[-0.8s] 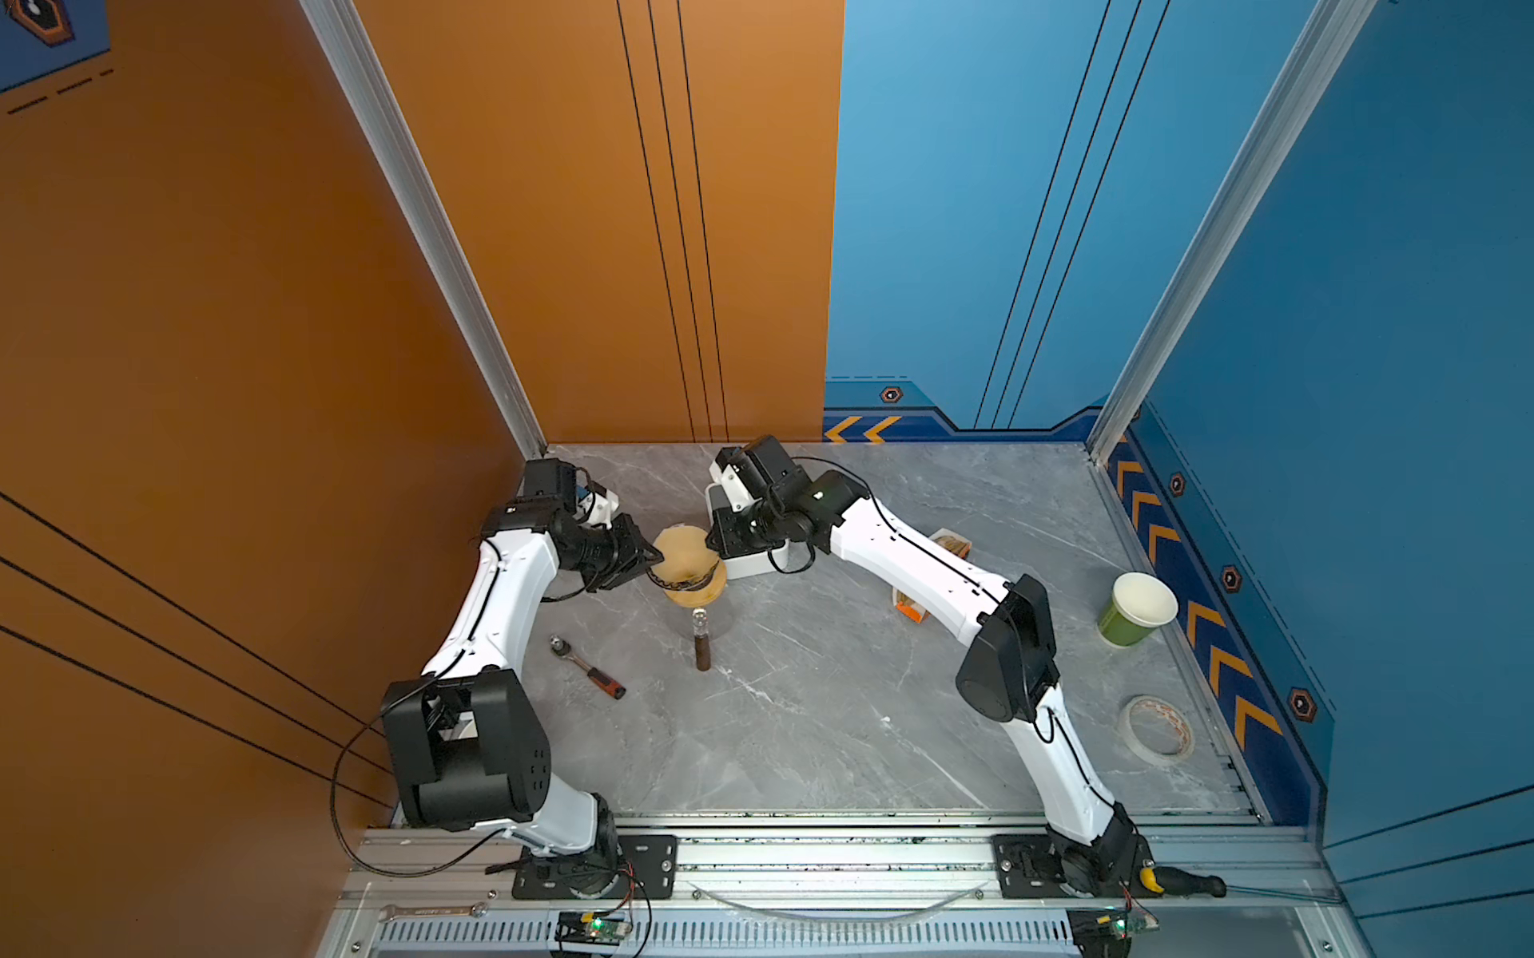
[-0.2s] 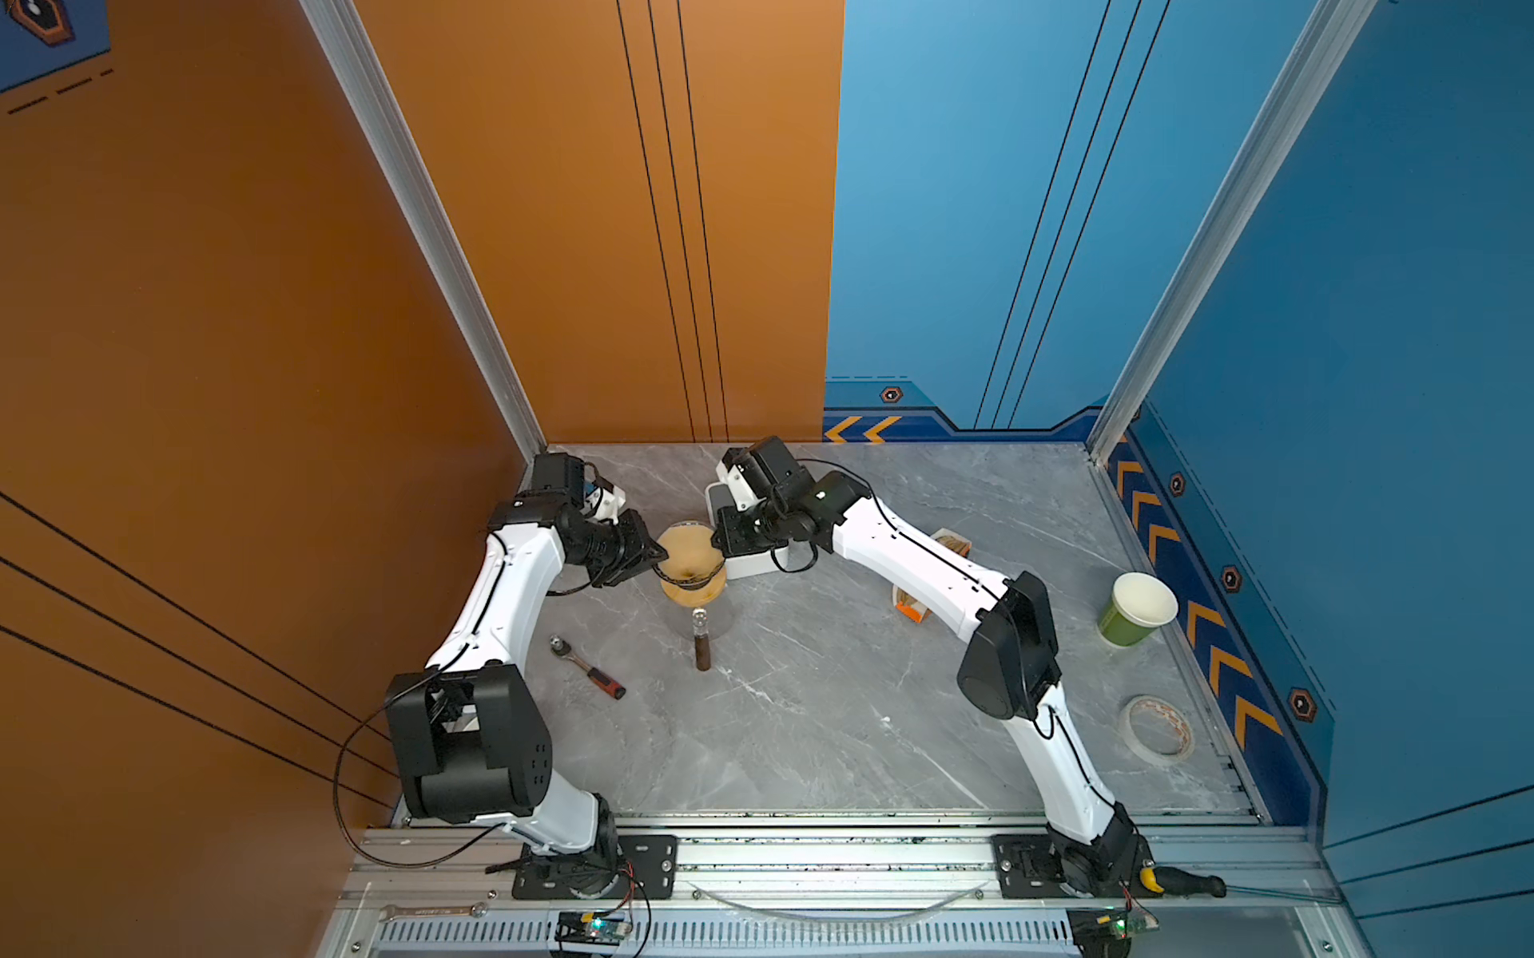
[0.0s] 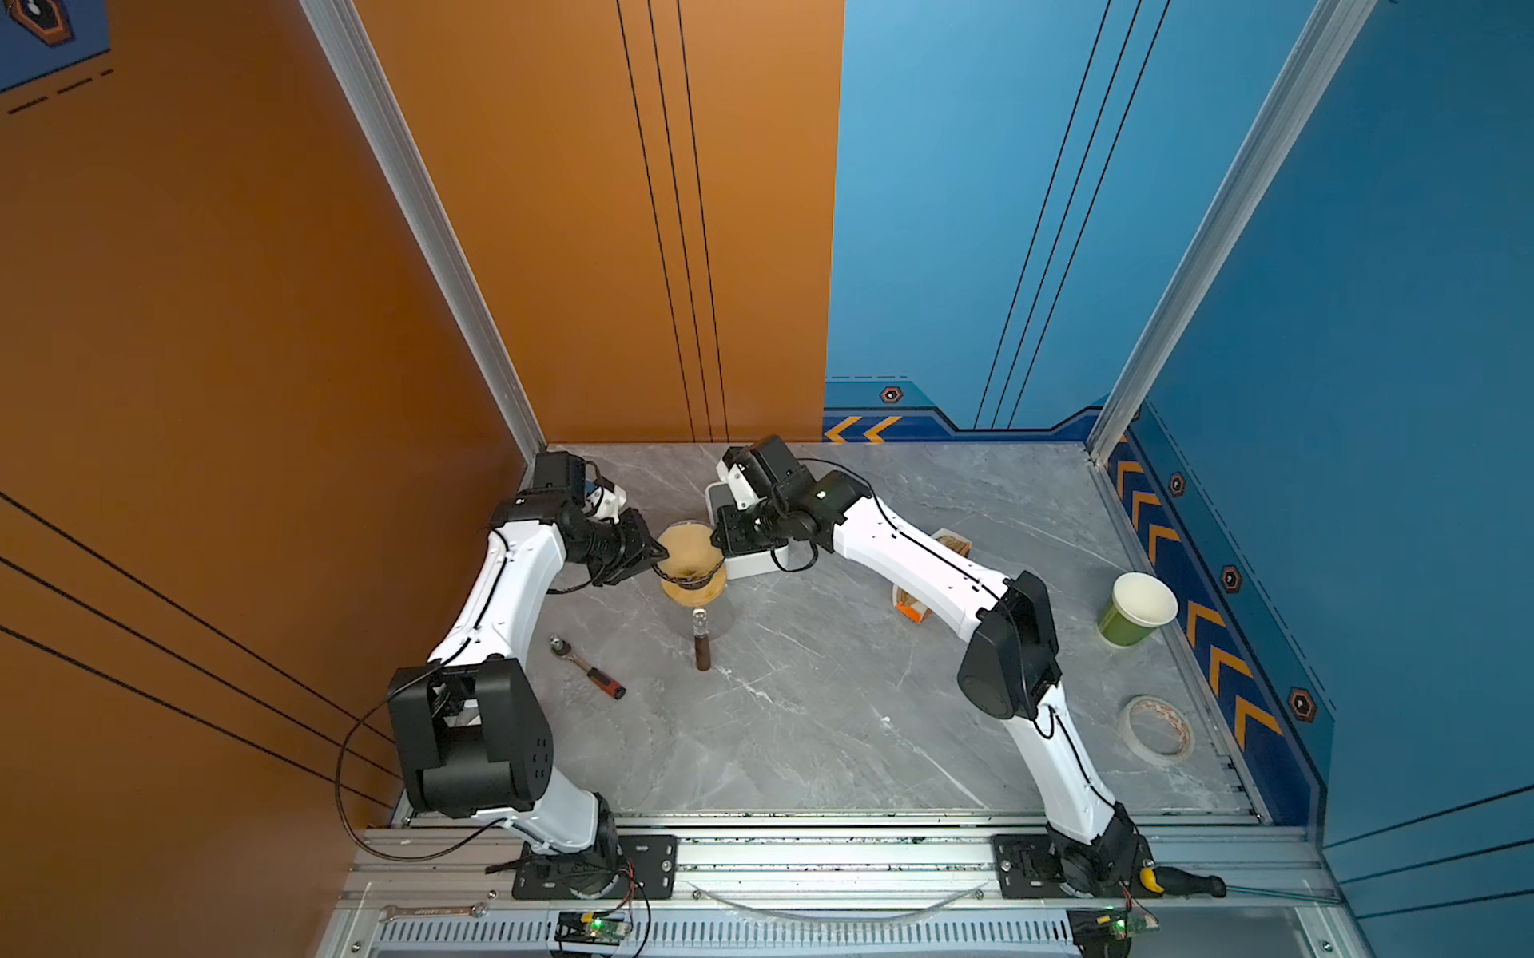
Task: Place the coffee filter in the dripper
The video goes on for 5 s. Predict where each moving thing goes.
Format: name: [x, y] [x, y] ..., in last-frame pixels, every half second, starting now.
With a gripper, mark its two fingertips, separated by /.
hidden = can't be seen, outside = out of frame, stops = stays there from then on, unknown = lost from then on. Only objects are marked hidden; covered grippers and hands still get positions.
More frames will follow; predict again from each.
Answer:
robot's left gripper: [662, 553]/[666, 549] [661, 553]/[667, 549] [659, 550]/[666, 544] [657, 543]/[668, 534] [653, 540]/[670, 527] [625, 543]/[671, 513] [599, 549]/[654, 528] [573, 583]/[635, 567] [552, 593]/[616, 580] [559, 591]/[621, 580] [566, 586]/[628, 577]
robot's right gripper: [715, 540]/[719, 539] [713, 539]/[717, 538] [712, 540]/[720, 540] [710, 540]/[722, 539] [706, 532]/[724, 530] [716, 531]/[747, 525] [745, 563]/[797, 538] [868, 576]/[928, 552] [963, 570]/[1030, 567] [1007, 581]/[1072, 591] [1018, 576]/[1082, 590]

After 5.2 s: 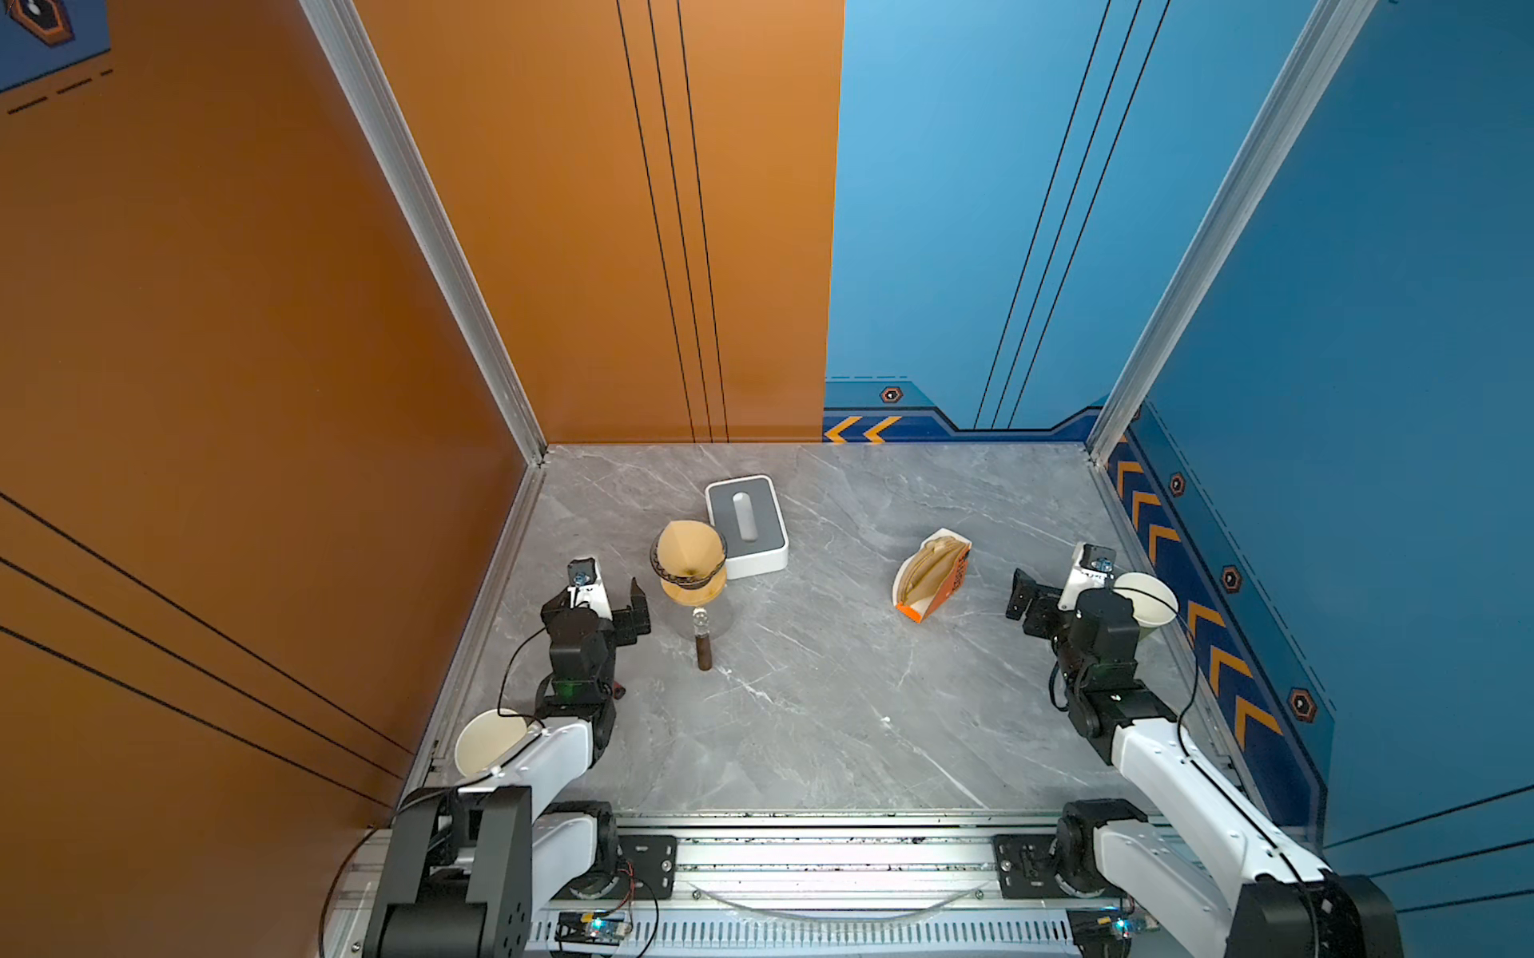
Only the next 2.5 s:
robot's left gripper: [572, 585]/[632, 577] [586, 594]/[643, 588] [591, 569]/[647, 564] [600, 574]/[654, 571] stops
robot's right gripper: [1020, 573]/[1084, 588] [1013, 570]/[1076, 583] [1005, 569]/[1066, 579] stops

